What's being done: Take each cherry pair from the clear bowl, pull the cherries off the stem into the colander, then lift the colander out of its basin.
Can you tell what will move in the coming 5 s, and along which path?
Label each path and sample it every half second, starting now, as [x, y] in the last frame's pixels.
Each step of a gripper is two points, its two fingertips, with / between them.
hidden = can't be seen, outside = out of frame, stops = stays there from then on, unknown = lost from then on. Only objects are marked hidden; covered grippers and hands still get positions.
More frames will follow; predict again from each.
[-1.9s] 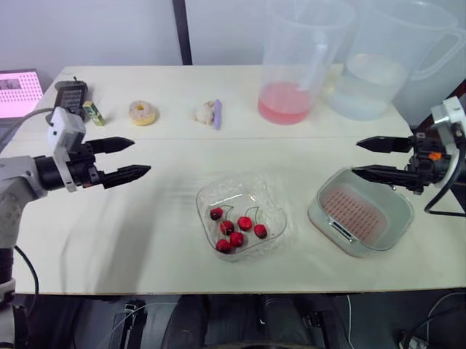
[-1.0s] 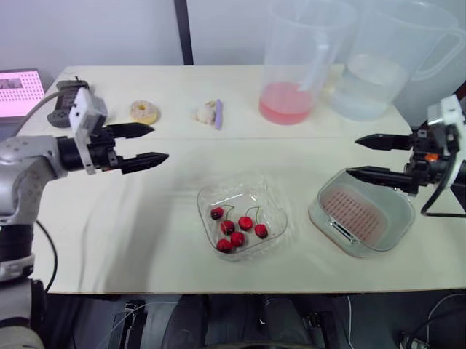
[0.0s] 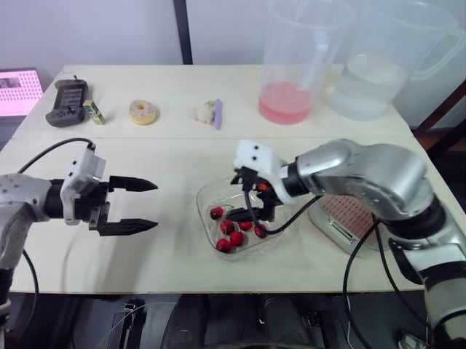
red cherry: [236, 238] [236, 238] [236, 238] [236, 238] [236, 237] [240, 224] [244, 166] [243, 89] [230, 101] [223, 105] [222, 105]
red cherry: [224, 246] [224, 246] [224, 246] [224, 246] [226, 247] [228, 237] [227, 178] [224, 93] [210, 109] [203, 113] [203, 113]
green forked cherry stem: [226, 232] [226, 232] [226, 232] [226, 232] [226, 232] [228, 220] [232, 159] [237, 73] [222, 84] [216, 87] [216, 87]
left gripper: [158, 188]/[158, 223] [157, 189]/[158, 226] [161, 192]/[163, 229] [162, 194]/[164, 230] [160, 184]/[162, 219] [163, 176]/[165, 210] [172, 133]/[177, 159] [183, 49]/[196, 56] [208, 56]/[226, 70] [218, 69]/[233, 90] [221, 70]/[227, 76]
right gripper: [231, 182]/[224, 216] [232, 196]/[225, 229] [233, 207]/[234, 233] [228, 221]/[234, 241] [231, 229]/[238, 242] [234, 219]/[238, 230] [237, 160]/[237, 173] [234, 80]/[232, 93] [220, 88]/[218, 102] [215, 92]/[211, 106] [212, 93]/[209, 106]

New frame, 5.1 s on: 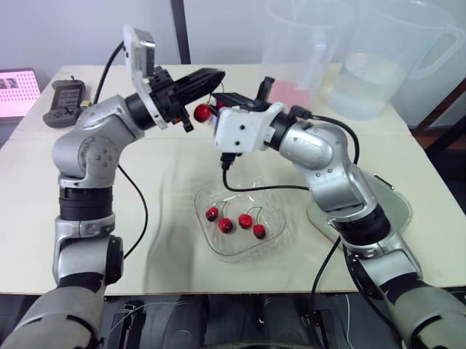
red cherry: [221, 105] [226, 102] [232, 117] [242, 118] [244, 117] [261, 125] [317, 147] [331, 170] [344, 192] [352, 205] [352, 203]
red cherry: [202, 113] [206, 112] [210, 126] [219, 127] [222, 124] [223, 123] [221, 121] [227, 127] [233, 134] stops
green forked cherry stem: [216, 87] [218, 85] [224, 98] [235, 99] [237, 97] [238, 97] [234, 96] [241, 103] [247, 109] stops
left gripper: [222, 71]/[226, 73] [223, 68]/[226, 70] [231, 81]/[233, 84] [244, 82]/[246, 85] [246, 77]/[248, 80] [247, 76]/[249, 78] [244, 74]/[246, 76] [251, 80]/[253, 82] [258, 86]/[260, 89] [262, 88]/[264, 91] [262, 84]/[264, 87]
right gripper: [212, 94]/[209, 106] [248, 83]/[231, 110] [261, 106]/[246, 125] [240, 108]/[221, 126] [240, 110]/[227, 120] [258, 118]/[246, 131] [306, 136]/[295, 151] [285, 133]/[275, 152] [264, 130]/[255, 154] [246, 128]/[239, 151] [235, 127]/[227, 143]

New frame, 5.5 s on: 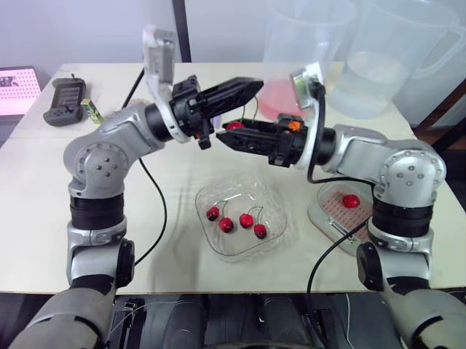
red cherry: [235, 131] [242, 148] [250, 166] [381, 179] [363, 222] [355, 217] stops
green forked cherry stem: [250, 105] [254, 108] [257, 112] [251, 114] [240, 148] [194, 170] [135, 221] [115, 234] [113, 235] stops
left gripper: [261, 80]/[264, 83] [266, 83]/[269, 85] [272, 85]/[275, 87] [266, 88]/[268, 91] [255, 129]/[257, 132] [206, 154]/[209, 156] [143, 203]/[145, 206] [121, 210]/[124, 215] [141, 172]/[145, 193] [157, 145]/[162, 178] [155, 159]/[158, 194]
right gripper: [223, 125]/[216, 135] [231, 145]/[225, 153] [239, 164]/[234, 172] [371, 175]/[363, 188] [379, 193]/[372, 225] [338, 120]/[344, 160] [301, 134]/[310, 173] [297, 137]/[304, 175] [294, 145]/[293, 182] [282, 158]/[276, 195] [236, 191]/[238, 229]

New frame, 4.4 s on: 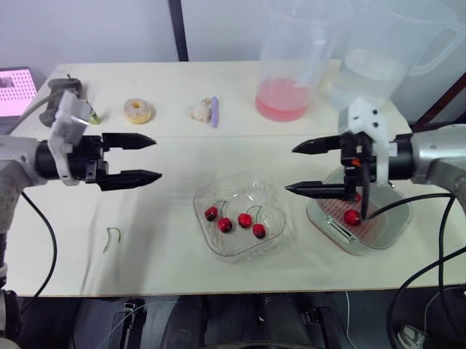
red cherry: [226, 225] [226, 225] [226, 225] [223, 226] [225, 220] [234, 197] [237, 171] [239, 144] [239, 148] [237, 155] [236, 156]
red cherry: [212, 214] [212, 214] [212, 214] [210, 214] [211, 209] [217, 190] [219, 167] [221, 144] [221, 149] [218, 155] [214, 155]
green forked cherry stem: [221, 207] [221, 207] [221, 207] hidden hidden [226, 179] [226, 152] [225, 124] [225, 130] [225, 139] [225, 141]
left gripper: [157, 142]/[162, 175] [157, 156]/[159, 191] [150, 169]/[152, 206] [152, 172]/[156, 208] [156, 168]/[160, 204] [168, 155]/[173, 189] [194, 133]/[201, 163] [220, 111]/[229, 137] [229, 113]/[239, 140] [234, 126]/[241, 144] [238, 138]/[241, 141]
right gripper: [292, 151]/[284, 188] [240, 187]/[242, 227] [222, 207]/[221, 239] [220, 215]/[222, 236] [223, 215]/[225, 227] [234, 191]/[236, 205] [234, 163]/[238, 177] [234, 136]/[241, 149] [236, 138]/[240, 151] [234, 146]/[239, 158] [230, 148]/[240, 162]

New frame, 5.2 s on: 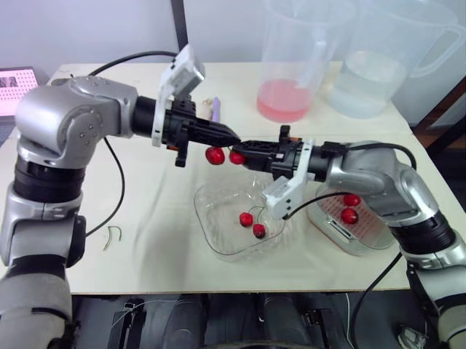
red cherry: [352, 199] [352, 199] [352, 199] [352, 199] [352, 199] [352, 199] [352, 199] [348, 193] [346, 189] [345, 190] [344, 192]
red cherry: [349, 216] [349, 216] [349, 216] [349, 216] [349, 216] [349, 216] [349, 216] [351, 224] [355, 235] [358, 238] [360, 238]
red cherry: [237, 156] [242, 152] [248, 153] [256, 154] [258, 156] [297, 161] [344, 185] [360, 203] [361, 205] [361, 203] [359, 201]
red cherry: [215, 155] [220, 151] [225, 154] [232, 156] [236, 159] [235, 160] [232, 161] [233, 162] [243, 163] [250, 167] [254, 173]
green forked cherry stem: [225, 141] [229, 138] [234, 140] [242, 142] [245, 145] [244, 147] [241, 149] [242, 149] [252, 149] [257, 150] [257, 151]
left gripper: [239, 138]/[241, 141] [244, 132]/[245, 135] [245, 131]/[246, 134] [254, 132]/[255, 135] [258, 135]/[259, 138] [256, 136]/[257, 139] [251, 137]/[253, 140] [252, 138]/[254, 141] [265, 138]/[266, 141] [272, 137]/[273, 140] [272, 137]/[273, 140]
right gripper: [232, 147]/[242, 164] [272, 126]/[260, 171] [290, 130]/[280, 163] [263, 142]/[252, 177] [257, 148]/[247, 169] [297, 153]/[286, 170] [344, 177]/[335, 194] [357, 175]/[350, 201] [302, 146]/[292, 181] [264, 143]/[254, 175] [259, 158]/[250, 180]

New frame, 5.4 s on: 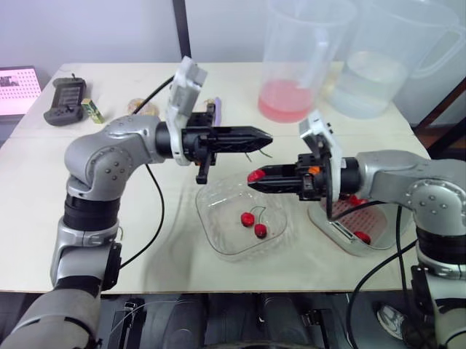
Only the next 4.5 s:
red cherry: [257, 178] [315, 195] [360, 211] [353, 224] [354, 226] [352, 225] [352, 225] [352, 224] [351, 221] hidden
green forked cherry stem: [256, 152] [245, 157] [234, 160] [208, 163] [141, 202] [111, 232] stops
left gripper: [272, 137]/[273, 140] [260, 144]/[261, 146] [247, 147]/[248, 150] [219, 149]/[221, 152] [149, 190]/[151, 192] [114, 216]/[116, 218] [104, 176]/[115, 193] [161, 170]/[164, 204] [167, 182]/[172, 217] [166, 188]/[172, 222]
right gripper: [256, 170]/[247, 184] [313, 185]/[306, 201] [356, 186]/[351, 205] [336, 138]/[333, 174] [297, 142]/[303, 181] [292, 142]/[297, 180] [290, 151]/[290, 188] [270, 175]/[267, 210] [240, 199]/[240, 228] [242, 212]/[243, 227]

